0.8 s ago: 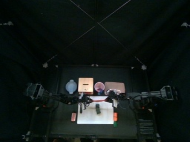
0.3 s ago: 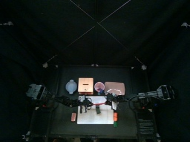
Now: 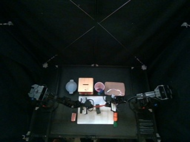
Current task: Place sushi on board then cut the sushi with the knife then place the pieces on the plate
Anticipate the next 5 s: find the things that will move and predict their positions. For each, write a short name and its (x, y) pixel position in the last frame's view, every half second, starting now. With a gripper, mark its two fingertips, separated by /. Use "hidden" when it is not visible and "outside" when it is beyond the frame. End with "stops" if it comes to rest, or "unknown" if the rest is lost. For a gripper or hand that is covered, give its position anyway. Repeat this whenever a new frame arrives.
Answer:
robot's left gripper: (93, 105)/(93, 109) (94, 104)/(94, 108) (94, 104)/(94, 107) (94, 104)/(94, 107) (94, 104)/(94, 107) (94, 101)/(94, 105) (94, 103)/(94, 106) (94, 107)/(94, 110) stops

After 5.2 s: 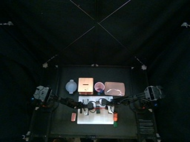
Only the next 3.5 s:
red knife: (101, 108) (101, 107) (101, 107) (101, 110) (101, 110) (101, 110) (101, 111) (101, 112)
robot's left gripper: (94, 106)/(94, 110) (94, 105)/(94, 108) (95, 105)/(95, 109) (94, 109)/(94, 112) (94, 109)/(94, 112) (94, 109)/(94, 113) (94, 111)/(93, 114) (94, 111)/(94, 115)
robot's right gripper: (105, 108)/(105, 108) (105, 107)/(105, 107) (105, 107)/(105, 107) (105, 110)/(105, 109) (105, 110)/(105, 109) (105, 110)/(105, 110) (105, 113)/(105, 113) (105, 113)/(105, 112)

